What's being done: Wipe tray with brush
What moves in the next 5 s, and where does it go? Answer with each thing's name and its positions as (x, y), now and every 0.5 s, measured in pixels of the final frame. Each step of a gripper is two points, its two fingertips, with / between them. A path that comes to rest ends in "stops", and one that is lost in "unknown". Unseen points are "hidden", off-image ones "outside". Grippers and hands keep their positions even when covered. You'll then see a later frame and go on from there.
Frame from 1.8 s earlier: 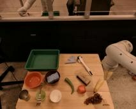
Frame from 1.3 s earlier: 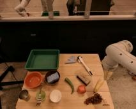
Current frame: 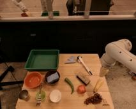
robot's right gripper: (101, 76)/(100, 61) (92, 69)/(94, 57) (92, 69)/(94, 57) (88, 70)/(92, 58) (84, 71)/(89, 60) (84, 71)/(89, 61) (84, 71)/(90, 61) (84, 71)/(89, 62) (84, 71)/(90, 61) (83, 70)/(89, 61) (83, 71)/(88, 62)

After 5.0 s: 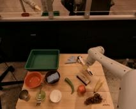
white dish brush with black bristles: (84, 65) (84, 65) (84, 65) (84, 66) (84, 67) (84, 69) stops
robot's right gripper: (83, 71)/(88, 62) (84, 69)/(87, 64) (85, 67)/(86, 66) (85, 67)/(86, 67) (85, 67)/(86, 66) (85, 65)/(85, 65) (84, 68)/(87, 63) (83, 72)/(88, 62) (83, 73)/(87, 64) (84, 73)/(89, 64) (86, 73)/(90, 64)

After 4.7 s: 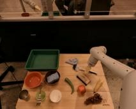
white dish brush with black bristles: (84, 70) (84, 70) (84, 70) (84, 69) (84, 69) (83, 66) (82, 64) (79, 61) (76, 58) (70, 57) (69, 56)
robot's right gripper: (85, 73)/(89, 64) (86, 74)/(90, 65) (87, 74)/(89, 67) (88, 71)/(88, 69) (88, 70)/(88, 70) (87, 67)/(87, 66) (85, 63)/(86, 62) (85, 59)/(85, 59) (80, 57)/(80, 56) (73, 56)/(73, 55) (72, 56)/(72, 55)

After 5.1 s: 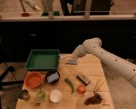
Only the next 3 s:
white dish brush with black bristles: (69, 56) (67, 53) (61, 53) (56, 54) (54, 56) (53, 57) (51, 59)
robot's right gripper: (72, 56)/(72, 55) (71, 53)/(71, 52) (64, 51)/(64, 50) (59, 52)/(59, 51) (58, 54)/(58, 53) (57, 56)/(56, 56) (53, 56)/(53, 56)

